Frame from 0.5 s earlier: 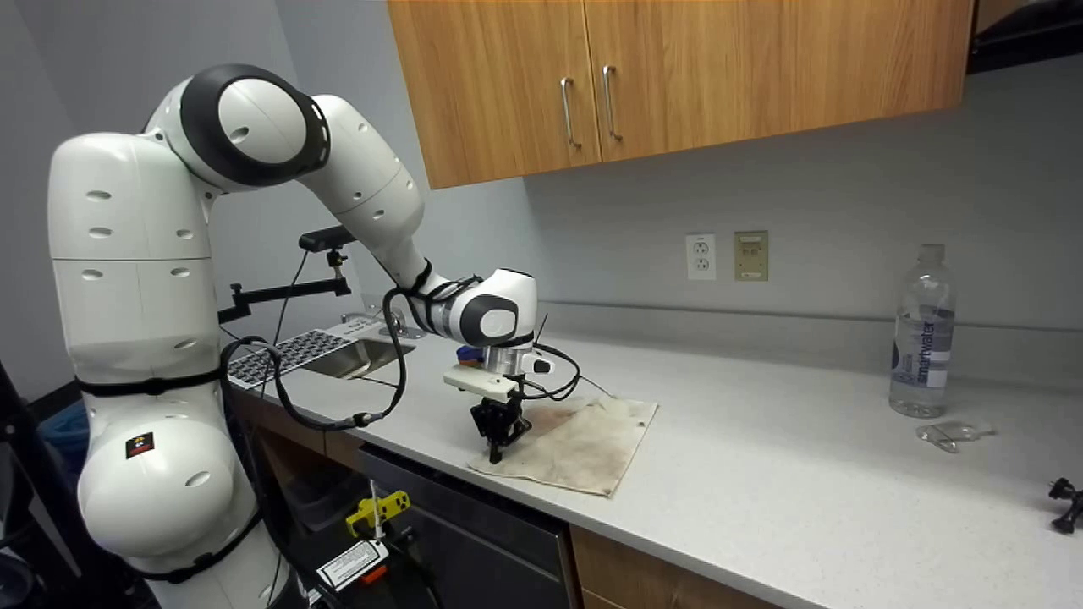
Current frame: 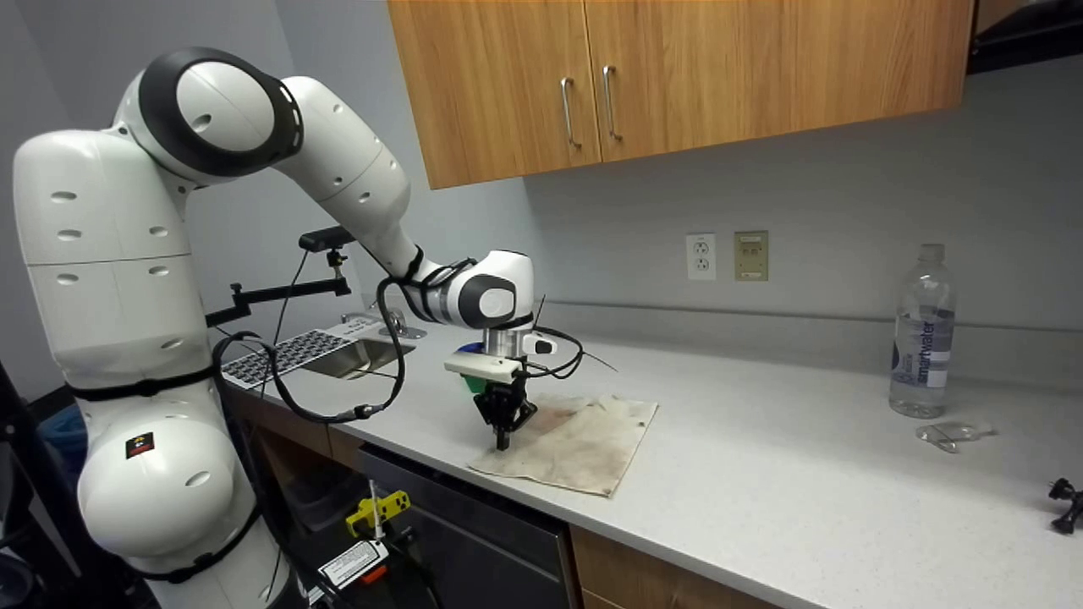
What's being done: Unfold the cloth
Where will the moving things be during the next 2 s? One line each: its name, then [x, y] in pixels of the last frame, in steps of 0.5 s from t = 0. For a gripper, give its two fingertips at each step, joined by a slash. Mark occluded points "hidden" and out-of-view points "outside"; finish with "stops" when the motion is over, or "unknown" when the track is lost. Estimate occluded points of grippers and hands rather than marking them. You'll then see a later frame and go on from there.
gripper: [504, 449]/[504, 449] [519, 413]/[519, 413] [542, 380]/[530, 379] [566, 360]/[532, 359] [573, 359]/[534, 358]

